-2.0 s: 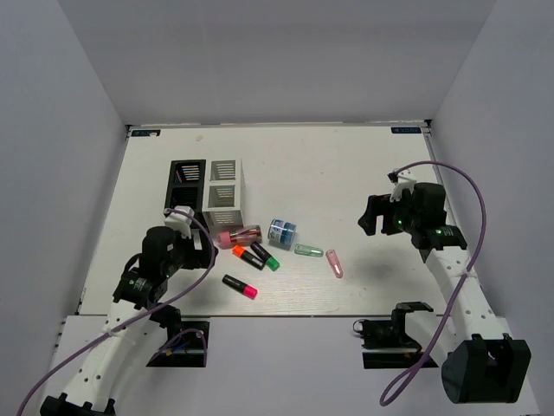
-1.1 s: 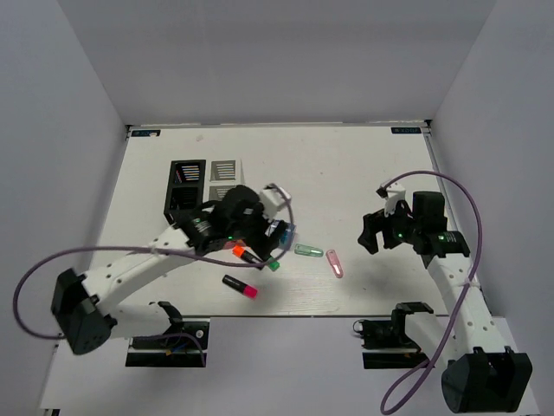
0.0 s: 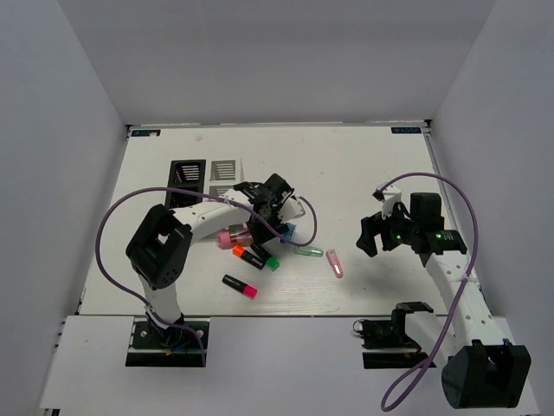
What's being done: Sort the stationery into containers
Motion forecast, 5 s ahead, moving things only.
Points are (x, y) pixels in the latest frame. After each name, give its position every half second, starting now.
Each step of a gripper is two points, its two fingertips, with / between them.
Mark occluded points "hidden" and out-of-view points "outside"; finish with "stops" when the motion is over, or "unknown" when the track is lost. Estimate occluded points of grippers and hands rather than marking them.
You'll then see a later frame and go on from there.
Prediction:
clear tube with pink cap: (239, 237) (239, 237) (241, 233) (256, 213) (233, 173) (193, 162) (185, 159) (188, 163) (190, 170) stops
blue labelled jar: (281, 234) (282, 233) (285, 230) (291, 227) (298, 229) (296, 227) (299, 230) (296, 227) (298, 230) stops
robot's left gripper: (252, 222)/(260, 241) (252, 225)/(258, 241) (252, 228)/(257, 243) (270, 219)/(276, 235) (252, 151)/(267, 162) (182, 139)/(200, 137) (171, 139)/(188, 135) (175, 145)/(191, 141) (175, 155)/(195, 150) (182, 153)/(182, 153) (275, 211)/(298, 226)
robot's right gripper: (358, 243)/(379, 231) (357, 243)/(379, 231) (357, 243)/(378, 231) (361, 241)/(372, 234) (361, 241)/(373, 233) (365, 238)/(366, 237) (363, 242)/(363, 242) (364, 242)/(364, 242) (359, 246)/(368, 239) (357, 247)/(365, 241) (346, 242)/(365, 230)

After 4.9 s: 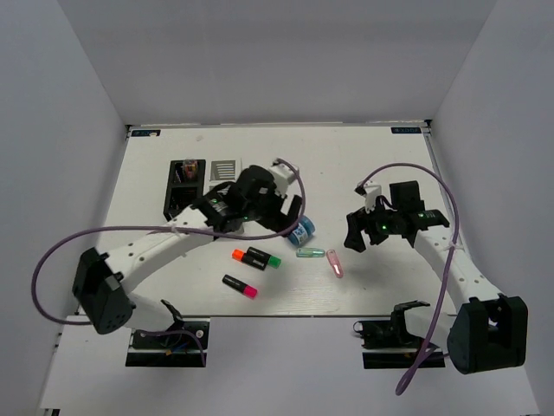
blue labelled jar: (299, 231) (298, 231) (296, 230) (295, 230) (287, 197) (291, 208) (287, 209) (301, 218) (283, 233) (300, 219) (309, 213)
robot's left gripper: (272, 208)/(296, 223) (293, 221)/(314, 237) (289, 224)/(307, 240) (286, 229)/(301, 241) (281, 199)/(299, 207) (287, 213)/(303, 215) (283, 215)/(299, 215) (295, 220)/(311, 226) (275, 230)/(289, 244) (294, 214)/(307, 228) (303, 212)/(317, 225)
robot's right gripper: (345, 243)/(364, 231) (349, 234)/(369, 222) (350, 233)/(371, 221) (349, 233)/(366, 223) (344, 238)/(362, 225) (331, 246)/(339, 223) (329, 239)/(337, 216) (328, 205)/(333, 197) (321, 188)/(326, 198) (318, 195)/(324, 208) (309, 207)/(317, 216)

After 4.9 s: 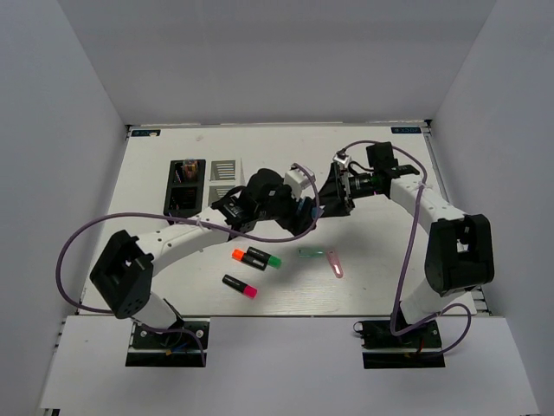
blue labelled jar: (309, 213) (313, 214) (313, 206) (311, 195) (299, 176) (253, 171) (228, 172) (224, 171) stops
robot's left gripper: (302, 213)/(316, 226) (307, 215)/(321, 227) (309, 213)/(323, 225) (304, 205)/(324, 221) (245, 183)/(271, 196) (180, 228)/(203, 232) (170, 247)/(193, 248) (169, 249)/(192, 250) (170, 253)/(194, 254) (189, 258)/(197, 258) (218, 272)/(218, 272)
robot's right gripper: (310, 205)/(317, 215) (307, 210)/(316, 215) (309, 208)/(316, 213) (307, 196)/(314, 200) (300, 176)/(308, 178) (246, 173)/(258, 165) (221, 174)/(232, 160) (219, 168)/(231, 155) (216, 174)/(227, 159) (213, 176)/(227, 156) (272, 197)/(283, 182)

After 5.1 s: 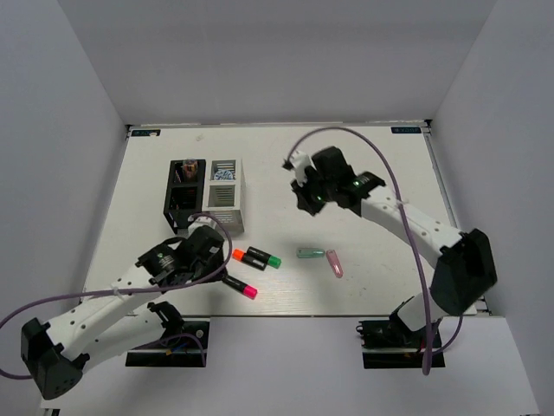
pink-capped black highlighter: (240, 287) (240, 287) (240, 287) (239, 288) (232, 254) hidden hidden hidden hidden hidden (184, 204)
robot's left gripper: (213, 275)/(227, 273) (224, 285)/(237, 273) (227, 284)/(235, 274) (229, 286)/(234, 280) (236, 255)/(244, 252) (174, 181)/(183, 178) (161, 171)/(169, 168) (169, 176)/(176, 173) (166, 187)/(187, 180) (226, 210)/(238, 210) (261, 250)/(268, 262)
robot's right gripper: (298, 207)/(298, 206) (324, 223)/(333, 217) (331, 220)/(340, 215) (337, 214)/(346, 210) (337, 216)/(346, 212) (331, 224)/(341, 217) (333, 225)/(341, 218) (335, 225)/(343, 217) (336, 227)/(344, 219) (337, 228)/(347, 217) (339, 224)/(343, 219)

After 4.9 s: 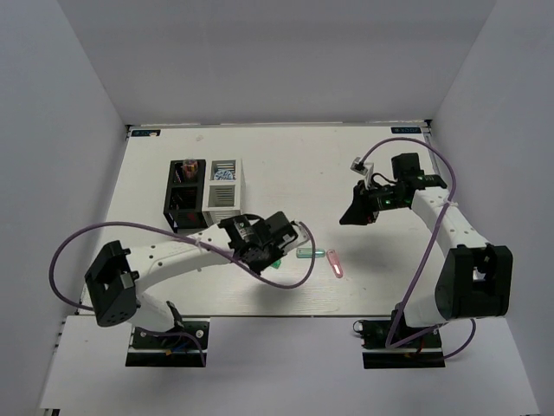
green-capped black highlighter: (264, 257) (264, 257) (264, 257) (262, 256) (256, 259) (261, 234) hidden hidden (187, 199) stops
orange-capped black highlighter: hidden (249, 259) (249, 259) (249, 259) (230, 294) stops
robot's left gripper: (258, 262)/(260, 265) (265, 248)/(272, 268) (274, 247)/(279, 267) (270, 249)/(274, 268) (270, 255)/(271, 261) (276, 222)/(280, 228) (181, 166)/(189, 164) (165, 174)/(172, 171) (177, 174)/(178, 174) (218, 261)/(239, 262) (211, 287)/(231, 284)
robot's right gripper: (340, 221)/(341, 219) (345, 227)/(352, 218) (351, 226)/(358, 218) (354, 224)/(360, 218) (356, 224)/(362, 217) (354, 226)/(363, 217) (356, 222)/(358, 220) (355, 224)/(359, 219) (354, 224)/(358, 218) (346, 218)/(359, 209) (345, 222)/(358, 216)

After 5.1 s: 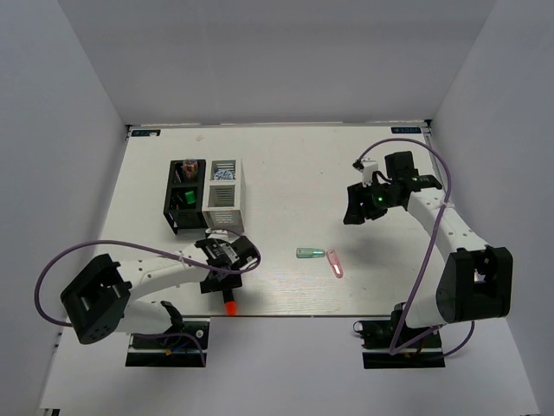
orange-capped black highlighter: (229, 296) (231, 295) (219, 243) hidden hidden hidden (186, 211) stops
translucent green cutter: (311, 253) (311, 253) (311, 253) (311, 253) (311, 253) (311, 253) (311, 253) (311, 253) (311, 253) (312, 254) (252, 199)
robot's left gripper: (212, 289)/(231, 286) (225, 286)/(232, 284) (216, 233)/(225, 231) (158, 197)/(165, 193) (158, 181)/(165, 176) (165, 181)/(178, 173) (184, 176)/(185, 176) (203, 263)/(225, 268) (199, 272)/(222, 278) (196, 269)/(219, 274) (190, 265)/(214, 269)
robot's right gripper: (345, 221)/(357, 216) (344, 221)/(357, 216) (339, 229)/(339, 229) (334, 236)/(337, 227) (334, 239)/(337, 228) (334, 242)/(340, 226) (333, 217)/(334, 216) (317, 254)/(317, 233) (302, 264)/(299, 244) (300, 258)/(299, 252) (232, 189)/(232, 182)

